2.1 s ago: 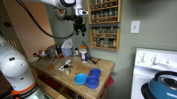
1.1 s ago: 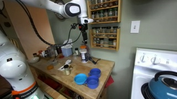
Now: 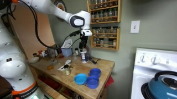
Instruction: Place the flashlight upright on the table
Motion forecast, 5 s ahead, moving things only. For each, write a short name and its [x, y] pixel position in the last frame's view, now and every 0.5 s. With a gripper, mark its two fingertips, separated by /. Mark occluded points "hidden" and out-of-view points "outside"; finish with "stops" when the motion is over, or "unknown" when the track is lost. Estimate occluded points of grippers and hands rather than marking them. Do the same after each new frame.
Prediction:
gripper: [82, 52]/[84, 48] [86, 57]/[91, 54] [85, 62]/[91, 60] [86, 59]/[92, 56] [86, 61]/[92, 59] [89, 60]/[95, 58] [90, 62]/[96, 59] [92, 64]/[97, 61] [92, 65]/[96, 62] [94, 65]/[96, 63] [97, 65]/[99, 63]

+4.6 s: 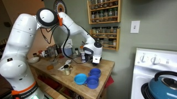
black flashlight: [93, 62] [93, 62] [92, 62] [84, 59] [83, 58] [84, 59] [85, 57] stops
gripper: [95, 65]/[97, 63] [96, 65]/[98, 63] [93, 62]/[95, 60] [85, 58]/[87, 56] [84, 56]/[85, 54] [85, 55]/[85, 54] [84, 55]/[84, 54] [87, 50]/[87, 49] [87, 50]/[86, 49] [85, 50]/[85, 49] [85, 50]/[85, 49]

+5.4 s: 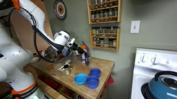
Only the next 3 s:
gripper: [86, 54]/[86, 53] [87, 57]/[87, 55] [90, 55]/[89, 54] [89, 56]/[88, 55] [89, 56]/[89, 55] [89, 56]/[88, 53] [88, 52]/[88, 50]

